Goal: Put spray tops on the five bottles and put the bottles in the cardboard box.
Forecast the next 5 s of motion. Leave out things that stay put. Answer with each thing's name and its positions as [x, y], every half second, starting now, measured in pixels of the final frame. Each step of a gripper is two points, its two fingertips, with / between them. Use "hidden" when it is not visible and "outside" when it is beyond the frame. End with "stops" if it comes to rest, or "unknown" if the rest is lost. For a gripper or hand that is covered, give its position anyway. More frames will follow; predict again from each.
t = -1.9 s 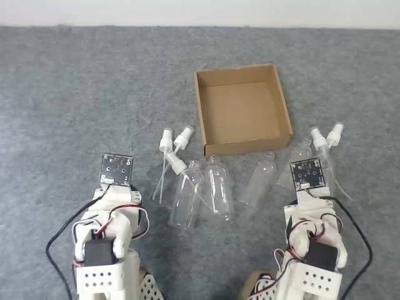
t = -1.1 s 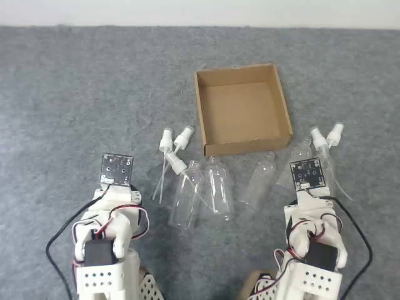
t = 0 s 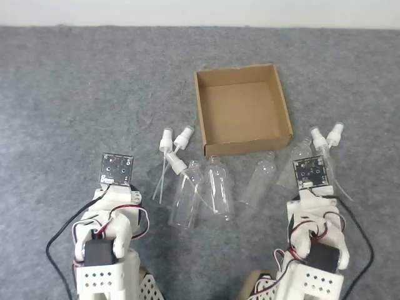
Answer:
white spray top: [333, 141] [333, 141] [333, 141] [333, 141] [330, 141] [330, 144] [329, 144] [338, 84] [247, 98] [168, 124] [164, 130]
white spray top: [322, 146] [322, 146] [322, 146] [322, 146] [319, 144] [319, 144] [319, 144] [311, 134] [309, 137] stops
right gripper: [301, 196]/[306, 196] [315, 189]/[321, 189] [329, 154]/[341, 155] [333, 132]/[349, 134] [327, 133]/[342, 136] [326, 134]/[339, 139] [326, 134]/[337, 140] [334, 74]/[346, 79] [241, 88]/[252, 87] [164, 121]/[174, 117] [160, 126]/[171, 125]

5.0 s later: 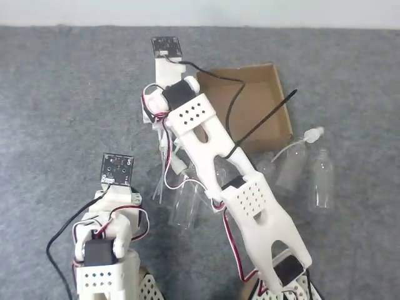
white spray top: [164, 130] [169, 139] stops
white spray top: [308, 138] [308, 138] [308, 138] [308, 138] [308, 138] [309, 139] [285, 136] [245, 131] [206, 126] [191, 126] [183, 128]
right gripper: [160, 126]/[171, 125] [164, 134]/[179, 133] [215, 125]/[231, 121] [286, 121]/[303, 118] [313, 122]/[331, 123] [307, 129]/[322, 133] [281, 130]/[294, 133] [240, 125]/[253, 125] [199, 120]/[211, 116] [185, 122]/[197, 118] [177, 126]/[189, 122]

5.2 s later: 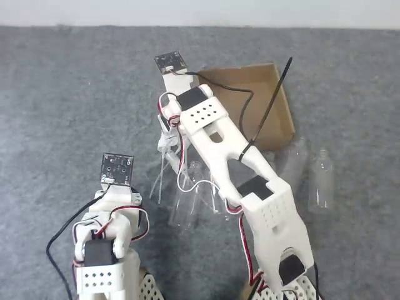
cardboard box: [245, 109] [256, 109] [256, 109] [256, 109] [256, 109] [253, 111] [250, 113] stops
clear plastic bottle: [322, 181] [322, 181] [322, 181] [322, 181] [322, 181] [323, 181] [327, 182] [337, 184] [347, 189] hidden hidden
clear plastic bottle: [293, 166] [295, 166] hidden [293, 166] [293, 166] [296, 168] [299, 170] stops
left gripper: [126, 193]/[131, 193] [126, 193]/[131, 193] [126, 193]/[131, 193] [126, 193]/[131, 193] [126, 193]/[131, 193] [126, 193]/[131, 193] [126, 193]/[131, 193] [126, 193]/[131, 193] [126, 193]/[131, 193] [126, 193]/[131, 193] [127, 169]/[134, 171]
right gripper: [174, 127]/[186, 124] [188, 120]/[203, 116] [259, 123]/[275, 118] [292, 121]/[309, 117] [290, 126]/[307, 122] [288, 132]/[304, 131] [290, 136]/[305, 137] [300, 139]/[316, 140] [324, 166]/[340, 168] [332, 180]/[348, 182] [335, 187]/[351, 185]

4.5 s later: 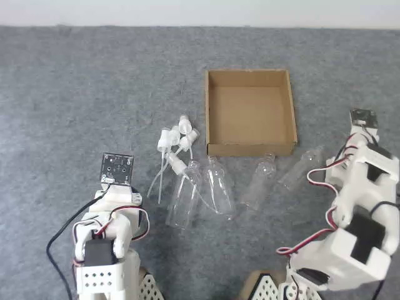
white spray top: [174, 139] [174, 139] [174, 139] [178, 139] [182, 140] [181, 142] [177, 144] stops
white spray top: [163, 149] [163, 149] [163, 149] [162, 149] [160, 150] [151, 149] [142, 149] hidden hidden hidden hidden
left gripper: [126, 193]/[131, 193] [127, 169]/[134, 171] [127, 146]/[137, 149] [137, 139]/[148, 142] [150, 137]/[161, 140] [148, 135]/[158, 138] [132, 144]/[142, 147] [120, 163]/[130, 165] [117, 169]/[127, 171] stops
right gripper: [332, 180]/[348, 182] [335, 187]/[351, 185] [339, 194]/[354, 188] [342, 202]/[358, 194] [345, 209]/[362, 202] [346, 212]/[364, 206] [346, 211]/[364, 206] [345, 201]/[367, 195] [342, 196]/[368, 188] [337, 197]/[367, 187] [338, 197]/[367, 186]

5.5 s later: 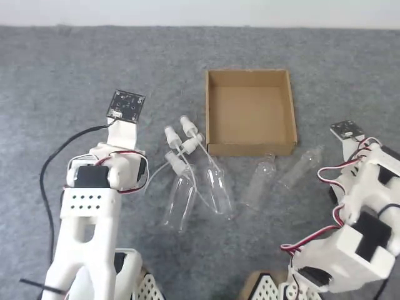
white spray top: hidden hidden hidden [94, 77] [123, 89] [141, 99] [152, 108] [161, 116] [169, 125] [175, 130] [177, 128]
clear plastic bottle: hidden hidden hidden hidden [182, 170] [184, 165] [186, 159] [187, 159] [187, 159] stops
left gripper: [117, 170]/[127, 172] [101, 129]/[115, 129] [84, 88]/[102, 85] [77, 58]/[97, 53] [107, 68]/[125, 64] [127, 79]/[144, 76] [137, 89]/[155, 85] [137, 88]/[159, 87] [138, 88]/[163, 88] [134, 90]/[160, 92] [125, 95]/[147, 98]
right gripper: [334, 201]/[361, 189] [274, 185]/[300, 171] [215, 169]/[239, 154] [166, 158]/[190, 141] [160, 167]/[184, 149] [160, 163]/[187, 145] [164, 152]/[193, 137] [164, 152]/[193, 135] [164, 151]/[192, 134] [165, 150]/[193, 132] [167, 149]/[195, 131]

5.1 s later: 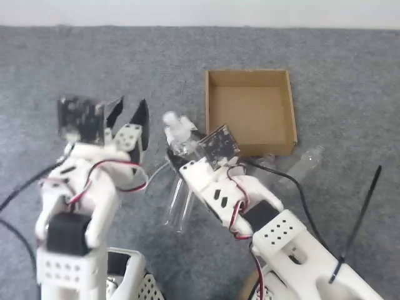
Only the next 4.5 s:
white spray top: [177, 128] [172, 107] [167, 85] [194, 67] [222, 49] [226, 52] [224, 60] [224, 65] [227, 64] [230, 64]
clear plastic bottle: [189, 156] [184, 137] [179, 117] [201, 98] [223, 79] [226, 80] [225, 87] stops
left gripper: [123, 96]/[144, 99] [136, 116]/[166, 129] [149, 136]/[188, 159] [144, 134]/[169, 148] [139, 133]/[150, 137] [137, 133]/[145, 134] stops
right gripper: [168, 149]/[195, 131] [162, 130]/[190, 113] [156, 111]/[185, 96] [180, 85]/[210, 75] [205, 59]/[234, 54] [209, 60]/[238, 56] [208, 68]/[236, 64] [209, 72]/[236, 68] [211, 71]/[239, 68] [212, 70]/[241, 67]

